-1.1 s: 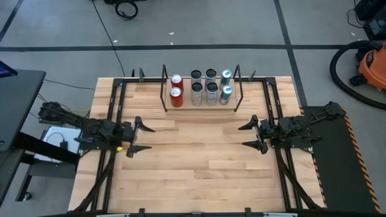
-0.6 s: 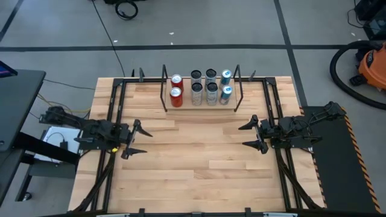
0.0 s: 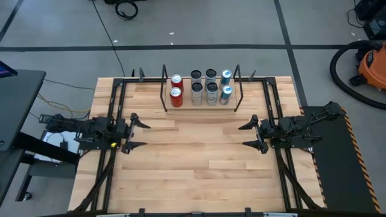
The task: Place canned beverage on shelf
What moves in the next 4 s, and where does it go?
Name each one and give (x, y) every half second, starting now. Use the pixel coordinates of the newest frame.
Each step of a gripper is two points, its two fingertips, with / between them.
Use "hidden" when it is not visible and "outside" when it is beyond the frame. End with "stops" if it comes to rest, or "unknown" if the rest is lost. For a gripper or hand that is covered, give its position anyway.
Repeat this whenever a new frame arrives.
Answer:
robot's left gripper: (151, 128)/(147, 143) (151, 128)/(147, 143) (151, 119)/(150, 133) stops
robot's right gripper: (242, 143)/(238, 129) (242, 143)/(238, 129) (237, 126)/(239, 113) (239, 120)/(241, 108) (240, 116)/(243, 105) stops

